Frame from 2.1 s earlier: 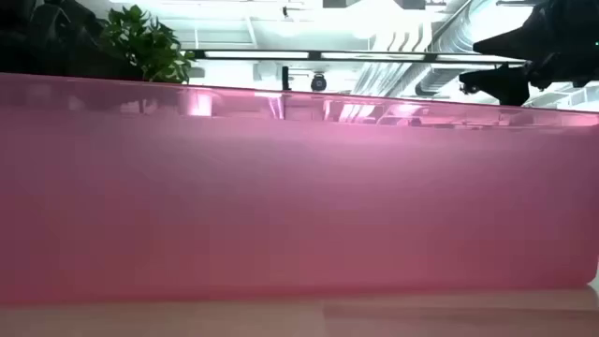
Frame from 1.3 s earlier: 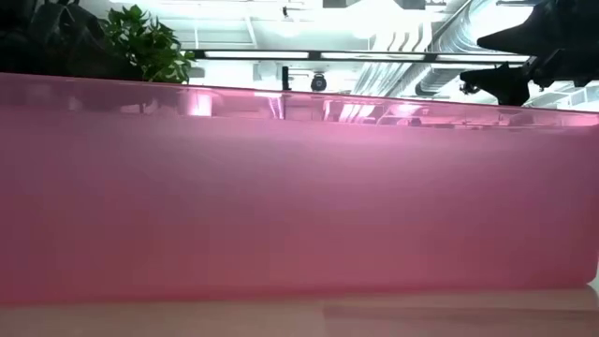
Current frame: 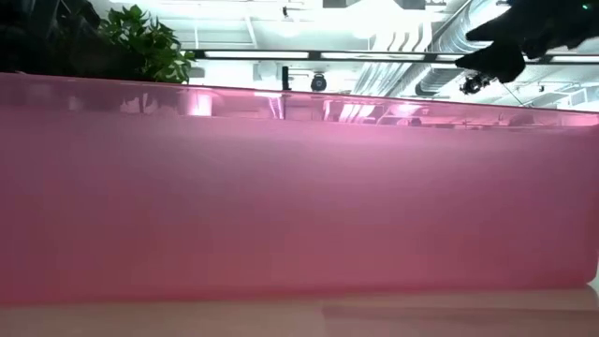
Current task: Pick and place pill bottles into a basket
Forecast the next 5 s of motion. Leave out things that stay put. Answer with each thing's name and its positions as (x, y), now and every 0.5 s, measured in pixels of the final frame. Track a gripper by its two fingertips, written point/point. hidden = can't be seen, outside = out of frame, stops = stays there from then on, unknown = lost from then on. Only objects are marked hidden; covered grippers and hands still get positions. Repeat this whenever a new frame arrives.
robot's left gripper: (150, 80)/(140, 57) (150, 80)/(140, 58) (150, 81)/(140, 58) (148, 86)/(139, 62) (148, 86)/(139, 62) (155, 92)/(148, 69) (160, 92)/(152, 71) stops
robot's right gripper: (460, 44)/(451, 66) (421, 61)/(418, 68) (395, 82)/(398, 86) (372, 121)/(373, 137) (353, 141)/(353, 154) (344, 140)/(345, 152) (333, 165)/(335, 173) (327, 166)/(328, 172) (323, 181)/(324, 186) stops

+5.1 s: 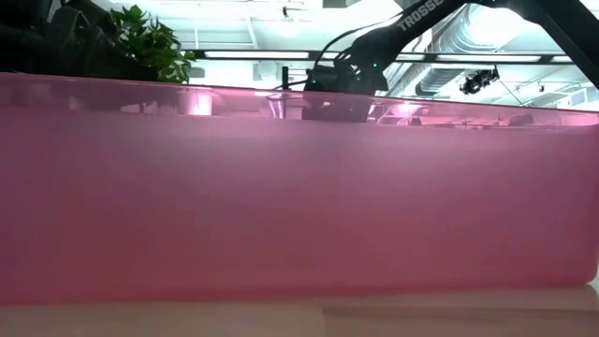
robot's right gripper: (321, 180)/(323, 186) (322, 181)/(322, 185) (324, 181)/(324, 185) (327, 183)/(327, 186) (335, 165)/(336, 167) (341, 132)/(342, 133) (361, 141)/(364, 144) (368, 169)/(376, 174) (373, 175)/(383, 178) (367, 180)/(379, 184) (371, 190)/(382, 193)

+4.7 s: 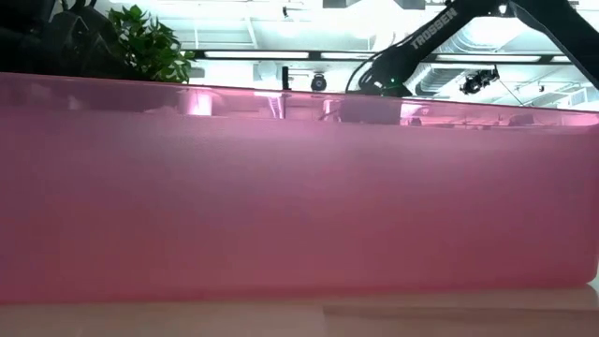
white pill bottle: hidden hidden hidden hidden hidden hidden hidden hidden (305, 110) (313, 77) (339, 69)
robot's right gripper: (370, 189)/(382, 193) (370, 189)/(381, 193) (372, 188)/(382, 193) (374, 189)/(381, 193) (374, 189)/(379, 192) (375, 189)/(379, 192) (373, 180)/(378, 183) (347, 141)/(351, 146) (309, 103)/(310, 109) (317, 61)/(317, 70) (345, 65)/(343, 75)

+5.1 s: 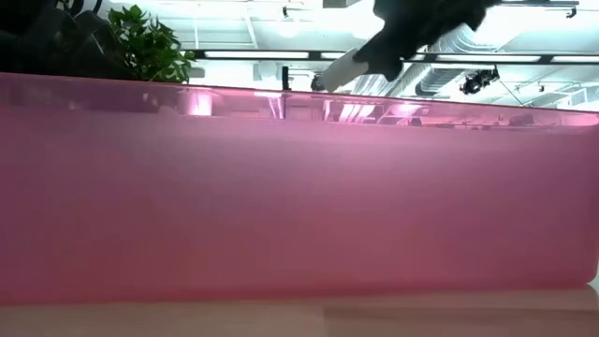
white pill bottle: (344, 69) (336, 31) (309, 1) (246, 1) (235, 2) stops
robot's left gripper: (152, 107)/(140, 81) (169, 51)/(159, 19) (181, 22)/outside (203, 1)/outside (210, 14)/outside (212, 6)/outside (215, 4)/outside (235, 7)/outside (247, 6)/outside (247, 6)/outside (247, 7)/outside
robot's right gripper: (351, 61)/(348, 71) (366, 2)/(360, 15) outside outside/(249, 3) outside/(248, 2) outside outside outside/(246, 2) outside/(245, 8) (243, 2)/(244, 16) (242, 11)/(244, 24)

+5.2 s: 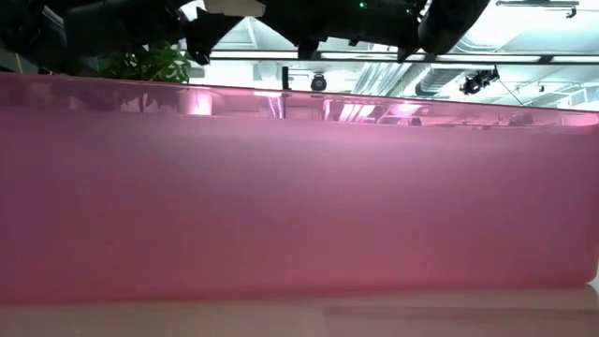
white pill bottle: (234, 3) (230, 35) (230, 34) (233, 30) (239, 29) (246, 28) (248, 27) (247, 26) (247, 23) (247, 15) (248, 9)
robot's left gripper: (245, 3)/outside outside (247, 21)/outside (249, 42)/(243, 4) (248, 39)/(243, 6) (248, 40)/(243, 6) (248, 37)/(243, 10) (247, 34)/(243, 13) (245, 29)/(241, 7) (245, 28)/(240, 6) (259, 2)/outside
robot's right gripper: (242, 12)/(244, 26) (242, 26)/(244, 39) (242, 23)/(244, 36) (243, 20)/(245, 32) (252, 22)/(253, 34) (259, 18)/(260, 30) (259, 18)/(260, 29) (259, 19)/(261, 30) (259, 18)/(261, 31) (266, 42)/(268, 56) (310, 126)/(316, 133)

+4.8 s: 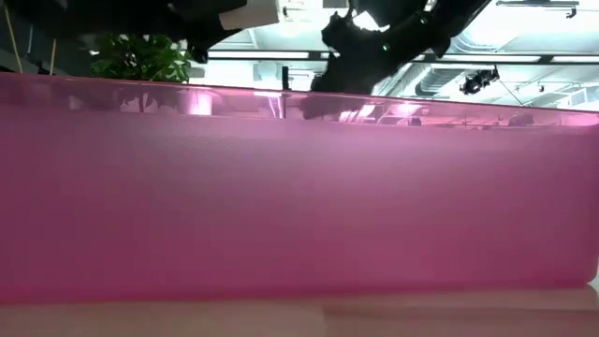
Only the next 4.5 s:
white pill bottle: (248, 9) hidden hidden (289, 13) (309, 44) (326, 70) hidden hidden hidden hidden
robot's left gripper: (250, 18)/outside outside outside outside (304, 26)/outside (323, 89)/(314, 73) (331, 140)/(324, 136) (359, 146)/(355, 142) (366, 157)/(362, 155) (368, 181)/(364, 183)
robot's right gripper: (297, 107)/(302, 116) (343, 160)/(349, 158) (372, 177)/(385, 174) (405, 188)/(418, 180) (406, 188)/(419, 180) (413, 189)/(423, 180) stops

